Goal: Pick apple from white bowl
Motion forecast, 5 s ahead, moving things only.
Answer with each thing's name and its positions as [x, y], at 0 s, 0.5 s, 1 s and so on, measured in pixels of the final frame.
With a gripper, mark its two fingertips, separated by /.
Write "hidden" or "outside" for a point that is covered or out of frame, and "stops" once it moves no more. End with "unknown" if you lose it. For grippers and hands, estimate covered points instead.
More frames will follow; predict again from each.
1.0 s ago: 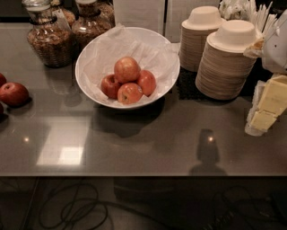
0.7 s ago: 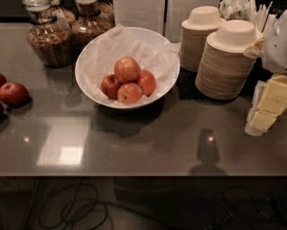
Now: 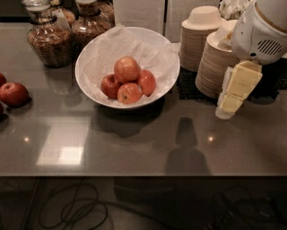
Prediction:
robot gripper with yellow fingers: [223, 116]/[220, 45] [220, 115]/[217, 45] [190, 101]/[195, 34] [156, 89]/[169, 25] [140, 89]/[154, 27] [134, 90]/[147, 33] [128, 90]/[140, 40] [124, 90]/[135, 45] [122, 88]/[131, 49] [121, 82]/[127, 57] [121, 80]/[126, 60]

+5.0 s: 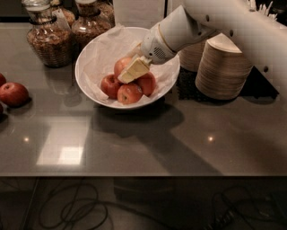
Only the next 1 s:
red-yellow apple: [127, 70] [124, 65] [120, 50]
robot gripper with yellow fingers: [121, 80]/[126, 60] [119, 75]/[124, 54] [115, 62]/[120, 37]

